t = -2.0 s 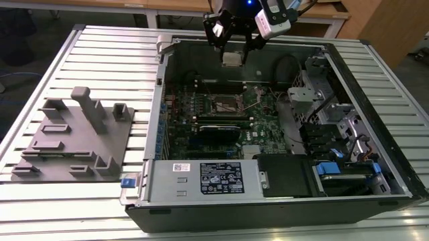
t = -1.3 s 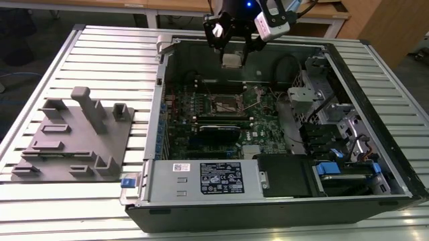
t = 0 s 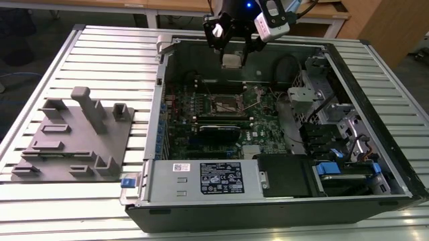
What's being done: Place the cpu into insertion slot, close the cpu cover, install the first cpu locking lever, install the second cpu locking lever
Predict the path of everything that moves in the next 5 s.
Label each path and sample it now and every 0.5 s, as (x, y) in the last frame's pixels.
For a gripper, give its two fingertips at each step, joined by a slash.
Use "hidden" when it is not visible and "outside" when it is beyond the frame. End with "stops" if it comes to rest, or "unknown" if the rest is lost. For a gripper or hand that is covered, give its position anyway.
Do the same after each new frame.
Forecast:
silver square CPU: (232, 61) (231, 62) (231, 63) (231, 63) (231, 64) (231, 65) (231, 66) (231, 67) (230, 68) (230, 69) (230, 71)
gripper: (241, 66)/(221, 64) (240, 67)/(221, 66) (240, 67)/(221, 66) (240, 67)/(221, 66) (240, 68)/(221, 67) (240, 70)/(221, 69) (239, 71)/(221, 70) (239, 72)/(221, 71) (239, 72)/(221, 71) (239, 74)/(220, 72) (238, 76)/(220, 75)

